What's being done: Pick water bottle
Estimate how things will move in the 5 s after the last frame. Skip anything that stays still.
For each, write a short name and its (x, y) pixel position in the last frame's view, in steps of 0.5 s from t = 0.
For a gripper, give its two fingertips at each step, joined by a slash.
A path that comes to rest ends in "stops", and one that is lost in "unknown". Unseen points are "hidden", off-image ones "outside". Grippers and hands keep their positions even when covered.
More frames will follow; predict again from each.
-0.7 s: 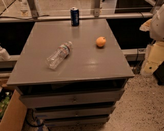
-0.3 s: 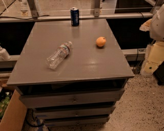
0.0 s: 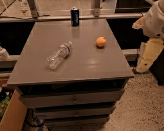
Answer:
robot gripper: (132, 27)/(140, 71) (112, 28)/(126, 69) (92, 29)/(112, 67) (87, 27)/(107, 67) (83, 26)/(102, 67) (71, 25)/(90, 65) (67, 27)/(84, 63) (64, 31)/(79, 62) (61, 33)/(75, 62) (59, 35)/(73, 62) (57, 41)/(68, 63)

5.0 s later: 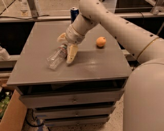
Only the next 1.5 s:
clear plastic water bottle: (59, 56) (56, 54) (57, 53) (59, 52)
robot gripper: (57, 41)/(68, 63) (59, 45)/(65, 60) (62, 46)/(67, 58) (65, 45)/(70, 58)

